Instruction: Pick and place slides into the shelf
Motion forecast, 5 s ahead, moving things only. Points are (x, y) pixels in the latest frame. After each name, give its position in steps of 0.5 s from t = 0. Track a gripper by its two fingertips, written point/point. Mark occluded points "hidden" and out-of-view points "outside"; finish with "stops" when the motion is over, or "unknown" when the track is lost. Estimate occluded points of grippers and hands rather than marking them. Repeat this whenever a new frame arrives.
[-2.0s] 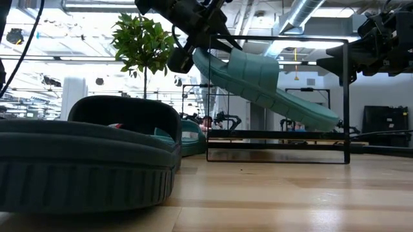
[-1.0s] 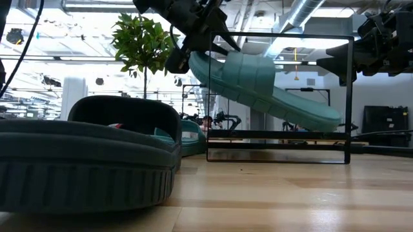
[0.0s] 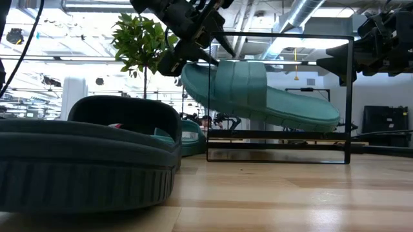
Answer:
teal slide sandal: (258, 97) (256, 99) (253, 106) (248, 114) stops
robot's left gripper: (228, 67)/(236, 57) (224, 72)/(232, 62) (213, 82)/(222, 73) (208, 86)/(217, 78) (200, 91)/(208, 83) (174, 71)/(181, 66) (162, 31)/(165, 28) (148, 66)/(144, 67) (148, 100)/(141, 100) (183, 83)/(180, 83) (188, 82)/(186, 82)

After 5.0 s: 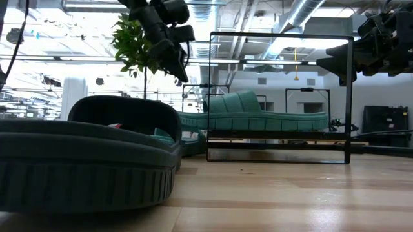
robot's left gripper: (189, 83)/(187, 83) (192, 101)/(190, 102) (192, 106)/(190, 107) (189, 107)/(187, 107) (189, 107)/(187, 106) (188, 117)/(186, 117) (172, 120)/(169, 119) (167, 116)/(163, 115) (174, 120)/(171, 120) (177, 124)/(174, 126) (178, 123)/(175, 125)

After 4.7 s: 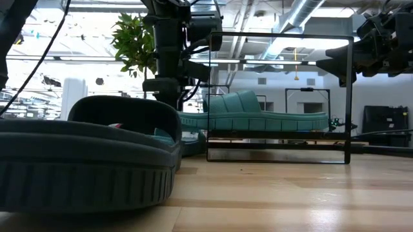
teal slide sandal: (173, 139) (169, 137) (165, 135) (160, 129) (146, 109) (129, 90) (154, 31) (182, 13) (186, 10) (190, 6) (192, 5)
robot's left gripper: (178, 123)/(175, 126) (177, 126)/(174, 129) (167, 129)/(167, 130) (165, 110)/(165, 111) (156, 101)/(156, 101) (140, 86)/(140, 86) (154, 34)/(154, 34) (178, 11)/(178, 11) (182, 1)/(182, 1) stops
robot's right gripper: (326, 55)/(316, 64) (326, 55)/(316, 64) (326, 55)/(316, 64) (326, 55)/(316, 64) (326, 55)/(316, 64) (326, 55)/(316, 64) (326, 55)/(316, 64) (326, 55)/(316, 64) (326, 55)/(316, 64) (325, 57)/(316, 63) (336, 2)/(324, 23)

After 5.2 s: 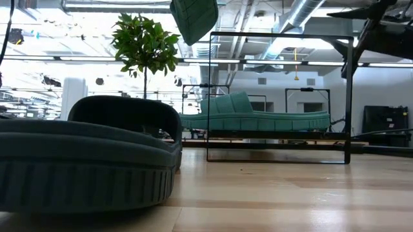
teal slide sandal: (192, 5) (192, 6) (207, 6) (225, 10) (228, 6) (226, 2) (230, 2) (231, 6) (231, 9) (229, 11) (225, 14)
robot's left gripper: (182, 1)/(182, 1) (182, 3)/(182, 3) (198, 7)/(198, 7) (211, 19)/(211, 19) (214, 10)/(214, 10) (211, 0)/(211, 0) (216, 1)/(216, 1) (222, 6)/(222, 6) (224, 7)/(224, 7) (224, 8)/(224, 8) (225, 11)/(225, 11)
robot's right gripper: (327, 16)/(318, 35) (331, 3)/(321, 23) outside/(299, 5) outside outside outside outside outside outside/(245, 5) outside/(241, 11) (228, 4)/(229, 10)

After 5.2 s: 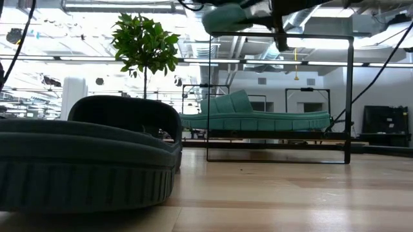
teal slide sandal: (227, 13) (264, 28) (298, 55) (300, 69) (287, 70) (263, 75) (260, 92) (257, 102) (254, 106) (252, 109) (250, 112)
robot's left gripper: (229, 4)/(229, 4) outside outside outside outside outside outside stops
robot's right gripper: (233, 14)/(234, 20) (276, 24)/(278, 29) (323, 57)/(324, 61) (330, 67)/(328, 69) (317, 65)/(314, 68) (291, 72)/(289, 75) (287, 92)/(285, 95) (287, 92)/(284, 96) (282, 94)/(276, 104) (277, 102)/(272, 109) (271, 110)/(266, 114)

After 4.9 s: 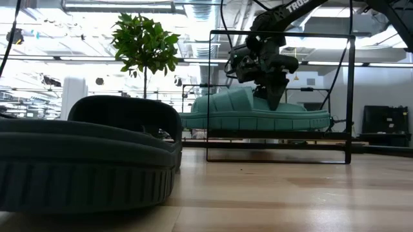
robot's right gripper: (271, 109)/(267, 113) (270, 110)/(265, 115) (267, 115)/(259, 117) (258, 116)/(257, 116) (246, 115)/(246, 115) (243, 113)/(243, 113) (243, 112)/(243, 112) (245, 112)/(245, 112) (234, 87)/(234, 87) outside outside

